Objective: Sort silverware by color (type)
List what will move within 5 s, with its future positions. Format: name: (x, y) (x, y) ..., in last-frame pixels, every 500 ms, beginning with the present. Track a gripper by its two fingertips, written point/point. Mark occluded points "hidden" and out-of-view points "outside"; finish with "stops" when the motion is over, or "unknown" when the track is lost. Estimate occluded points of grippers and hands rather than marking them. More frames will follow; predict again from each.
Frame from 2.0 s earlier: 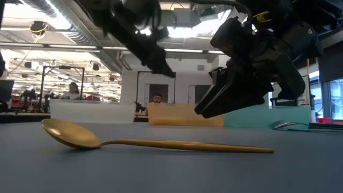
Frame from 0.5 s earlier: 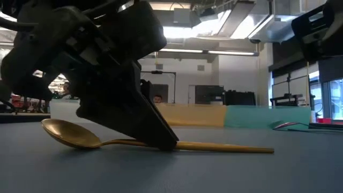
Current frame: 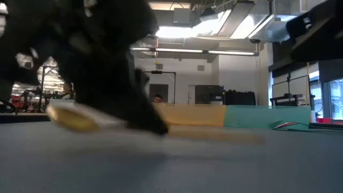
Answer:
gold spoon: (152, 129) (159, 72) (167, 79) (175, 79) (201, 72) hidden hidden hidden hidden hidden hidden
robot's left gripper: (168, 129)/(167, 129) (179, 70)/(179, 70) (187, 78)/(187, 79) (188, 80)/(189, 81) (164, 72)/(161, 76) (147, 93)/(143, 97) (149, 91)/(145, 96) stops
robot's right gripper: (326, 52)/(291, 60) (228, 77)/(218, 74) (200, 86)/(195, 81) (197, 89)/(196, 88) (219, 70)/(219, 70) (245, 70)/(245, 70) (255, 93)/(255, 93) (254, 93)/(258, 92) (245, 82)/(248, 85) (271, 99)/(274, 101) (295, 121)/(300, 119)

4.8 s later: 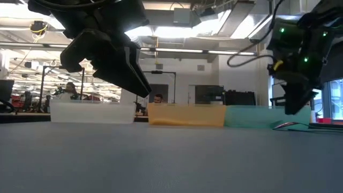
purple spoon with wide blue handle: (307, 125) (307, 125) (304, 123) (272, 108) (220, 68) (192, 56) (182, 53) (171, 57) (159, 62) (123, 60) (101, 89)
robot's left gripper: (150, 92)/(147, 95) (151, 91)/(148, 95) (158, 85)/(155, 88) (160, 86)/(159, 89) (166, 50)/(167, 50) (173, 29)/(175, 27) (178, 21)/(180, 18) (180, 25)/(181, 24) (172, 35)/(172, 35) (134, 35)/(134, 36) (113, 75)/(113, 76)
robot's right gripper: (287, 113)/(292, 113) (300, 128)/(304, 125) (298, 125)/(298, 125) (262, 105)/(262, 105) (210, 63)/(210, 63) (186, 43)/(186, 43) (180, 44)/(180, 44) (171, 45)/(171, 45) (180, 34)/(179, 38) (194, 42)/(195, 44) (194, 43)/(195, 44)

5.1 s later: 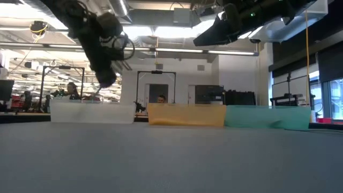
purple spoon with wide blue handle: (96, 95) (90, 100) hidden hidden hidden hidden hidden hidden hidden hidden hidden
slim iridescent spoon: hidden hidden hidden hidden hidden hidden hidden hidden hidden (280, 104) (186, 103)
translucent white bin: (93, 112) (84, 112) stops
robot's left gripper: (110, 83)/(110, 83) (109, 92)/(109, 93) (113, 88)/(115, 91) (122, 82)/(119, 82) (101, 90)/(94, 89) (120, 103)/(112, 102) (126, 107)/(118, 104) (132, 103)/(126, 100) (130, 102)/(124, 99) (142, 57)/(139, 53) (129, 75)/(129, 77)
robot's right gripper: (194, 43)/(195, 44) (195, 44)/(196, 46) (195, 45)/(196, 46) (195, 44)/(196, 45) (211, 36)/(207, 40) (291, 35)/(273, 44) outside outside outside (266, 103)/(265, 102) (177, 99)/(177, 99)

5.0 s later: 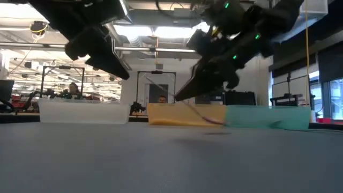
slim iridescent spoon: (186, 103) (180, 127) (180, 128) (180, 128) (173, 128) (151, 122) (125, 116) (99, 110) hidden hidden hidden
robot's left gripper: (129, 75)/(129, 77) (137, 88)/(137, 90) (170, 110)/(170, 112) (185, 133)/(185, 134) (181, 133)/(181, 133) (146, 86)/(146, 87) (112, 81)/(112, 81) (99, 93)/(100, 94) (104, 93)/(107, 94) (127, 70)/(128, 69) (128, 69)/(129, 68)
robot's right gripper: (177, 99)/(177, 99) (169, 115)/(169, 115) (229, 105)/(225, 102) (235, 100)/(233, 96) (233, 98)/(230, 94) (231, 96)/(228, 92) (225, 92)/(223, 88) (223, 90)/(220, 86) (255, 89)/(252, 88) (308, 112)/(311, 109) (328, 135)/(332, 131)

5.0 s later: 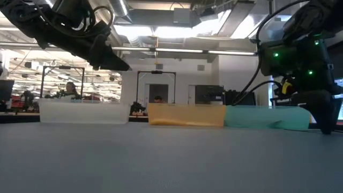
slim iridescent spoon: (323, 131) (266, 102) (209, 73) (178, 46) (169, 46) (168, 47) (152, 55) (117, 72) (90, 99) (80, 117) (80, 119)
robot's left gripper: (128, 69)/(129, 68) (129, 67)/(129, 66) (138, 65)/(138, 63) (155, 54)/(155, 52) (174, 54)/(174, 51) (180, 54)/(180, 53) (155, 66)/(155, 66) (112, 73)/(112, 73) (96, 94)/(96, 95) (104, 86)/(105, 89) (143, 45)/(142, 43)
robot's right gripper: (328, 135)/(332, 131) (307, 128)/(307, 127) (208, 74)/(208, 74) (173, 47)/(173, 47) (167, 40)/(167, 40) (168, 42)/(168, 42) (192, 31)/(191, 34) (205, 37)/(204, 40) (207, 39)/(205, 42) (218, 37)/(215, 41) (302, 14)/(290, 24)

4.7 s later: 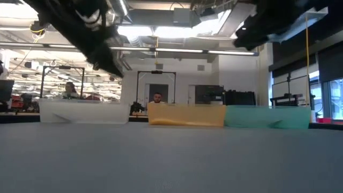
slim iridescent spoon: hidden hidden hidden hidden (333, 90) (230, 79) (185, 65) (160, 54) (156, 65) (151, 70) (132, 71)
robot's left gripper: (121, 77)/(122, 78) (145, 31)/(143, 27) (141, 36)/(138, 29) (139, 35)/(136, 28) (145, 39)/(143, 33) (156, 64)/(157, 62) (162, 71)/(160, 74) (163, 57)/(160, 58) (163, 53)/(160, 52) (161, 63)/(161, 63) (145, 65)/(146, 65)
robot's right gripper: (241, 39)/(236, 44) outside outside outside outside (222, 86)/(222, 86) (170, 63)/(170, 63) (160, 56)/(160, 56) (155, 67)/(155, 67) (156, 69)/(157, 69) (179, 62)/(179, 61)

